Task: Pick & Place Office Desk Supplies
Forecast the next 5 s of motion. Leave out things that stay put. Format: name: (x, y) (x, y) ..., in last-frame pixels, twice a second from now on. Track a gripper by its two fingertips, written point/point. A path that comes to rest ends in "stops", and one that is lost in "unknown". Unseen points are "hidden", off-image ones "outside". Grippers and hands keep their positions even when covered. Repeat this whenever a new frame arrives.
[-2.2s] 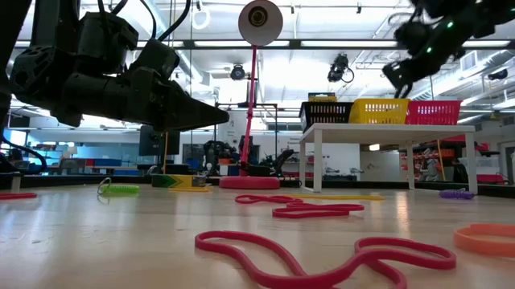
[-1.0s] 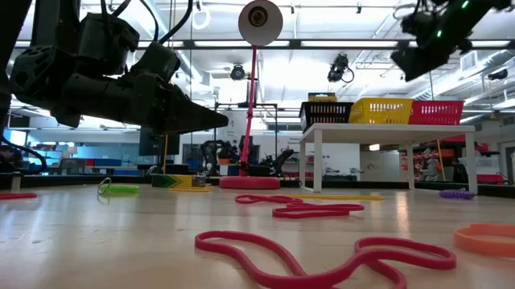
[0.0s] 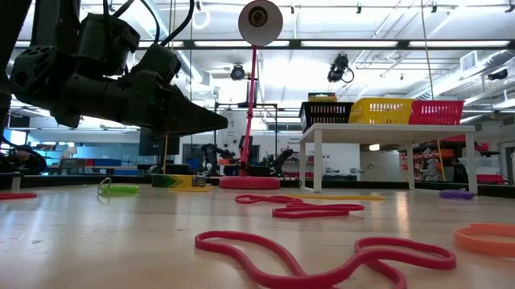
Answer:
yellow Crayola crayon box: hidden hidden hidden hidden hidden hidden hidden hidden hidden (408, 148) (376, 109)
robot's left gripper: (226, 124)/(225, 122) (226, 126)/(225, 124) (226, 127)/(225, 125) (226, 127)/(225, 125) (226, 128)/(225, 126) (225, 129)/(224, 128) (225, 129)/(224, 128) (225, 130)/(224, 129) (225, 130)/(224, 129) (225, 130)/(224, 129) (229, 135)/(228, 134)
robot's right gripper: outside outside outside outside outside outside outside outside (458, 132)/(458, 132) (395, 129)/(395, 129) (346, 113)/(346, 113)

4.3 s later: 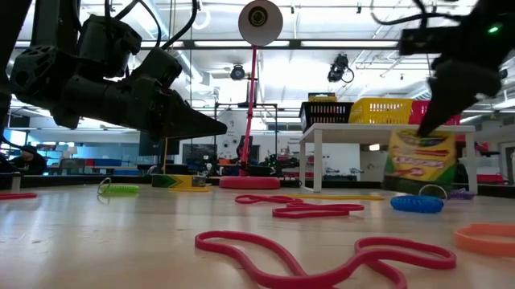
yellow Crayola crayon box: (420, 163) (389, 124) (358, 86) (327, 47) (330, 59) (332, 71) (325, 72) (318, 74) (312, 80) (319, 93) (319, 98)
robot's left gripper: (225, 130)/(224, 129) (225, 131)/(224, 129) (232, 139)/(232, 138) (232, 139)/(231, 138) stops
robot's right gripper: (420, 134)/(420, 134) (361, 125)/(361, 125) (333, 70)/(333, 70) (326, 26)/(326, 26) (340, 41)/(340, 41) (332, 50)/(332, 50) (298, 43)/(298, 43) (310, 50)/(310, 50) (313, 62)/(313, 62) (318, 75)/(318, 75) (318, 80)/(318, 80)

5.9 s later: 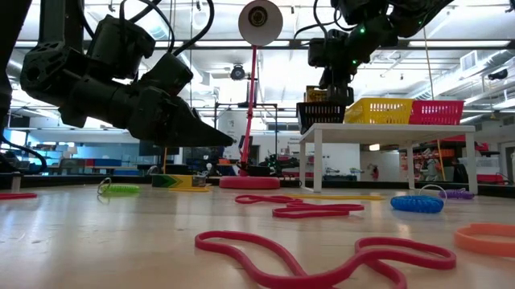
red rubber band: (269, 199) (269, 199) (269, 199) (269, 199) (269, 199) (269, 199) (269, 199) (275, 184) (295, 138) (340, 52) (356, 83)
robot's right gripper: (320, 87)/(320, 83) (316, 78)/(318, 65) (330, 58)/(334, 45) (320, 56)/(320, 56) (330, 114)/(329, 115) (303, 163)/(304, 162) (280, 202)/(286, 195) (280, 198)/(280, 197) (294, 123)/(294, 123) (348, 28)/(348, 28) (363, 76)/(363, 76)

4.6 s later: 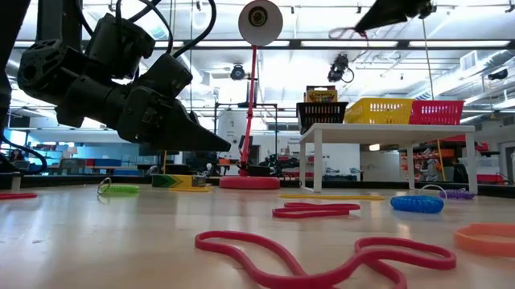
red rubber band: (349, 35) (357, 95) hidden (373, 95) hidden hidden hidden hidden hidden hidden hidden
robot's left gripper: (228, 148)/(226, 147) (228, 149)/(225, 148) (228, 149)/(225, 148) (228, 149)/(225, 148) (228, 149)/(225, 148) (228, 149)/(225, 148) (228, 149)/(225, 148) (228, 148)/(226, 147) (200, 125)/(199, 124) (139, 154)/(138, 154) (180, 166)/(184, 166)
robot's right gripper: (357, 29)/(357, 29) (362, 87)/(362, 87) (374, 105)/(377, 103) (373, 87)/(383, 85) (376, 91)/(378, 91) (371, 103)/(388, 106) (370, 88)/(391, 96) (377, 76)/(384, 78) (353, 65)/(353, 66) (359, 66)/(358, 67) (355, 75)/(354, 76)

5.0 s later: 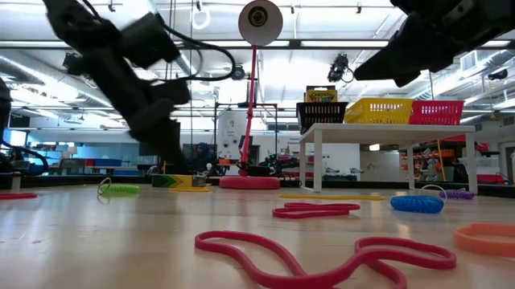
yellow rubber band: (189, 189) (189, 189) (192, 184) (215, 152) (231, 127) (237, 114) (264, 102) (348, 66) hidden hidden hidden
robot's left gripper: (180, 166)/(184, 166) (189, 188)/(189, 191) (195, 188)/(195, 188) (221, 128)/(220, 128) (239, 89)/(239, 89) (239, 85)/(238, 85) (234, 83)/(227, 76) (207, 83)/(199, 75) (206, 85)/(199, 77) (208, 85)/(204, 79) (212, 94)/(212, 94)
robot's right gripper: (355, 75)/(354, 76) (355, 77)/(354, 78) (355, 76)/(354, 77) (333, 90)/(333, 92) (266, 93)/(272, 101) (235, 101)/(239, 99) (260, 83)/(260, 83) (351, 42)/(351, 42) (360, 98)/(360, 98) (364, 99)/(373, 99) (377, 104)/(382, 105)

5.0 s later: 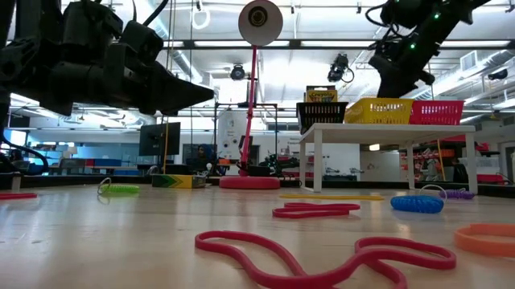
red rubber band: (315, 210) (315, 210) (315, 210) (315, 210) (315, 210) (313, 206) (320, 164) (340, 106) (362, 85) hidden hidden
robot's left gripper: (212, 94)/(212, 94) (212, 98)/(211, 98) (212, 99)/(211, 99) (211, 105)/(210, 105) (210, 108)/(210, 108) (210, 110)/(210, 110) stops
robot's right gripper: (377, 104)/(382, 105) (377, 82)/(391, 86) (375, 62)/(375, 64) (382, 82)/(378, 86) (344, 177)/(340, 176) (335, 217)/(330, 209) (325, 165)/(324, 165) (355, 43)/(355, 43) (371, 60)/(372, 60) (378, 98)/(379, 98) (374, 95)/(386, 94)

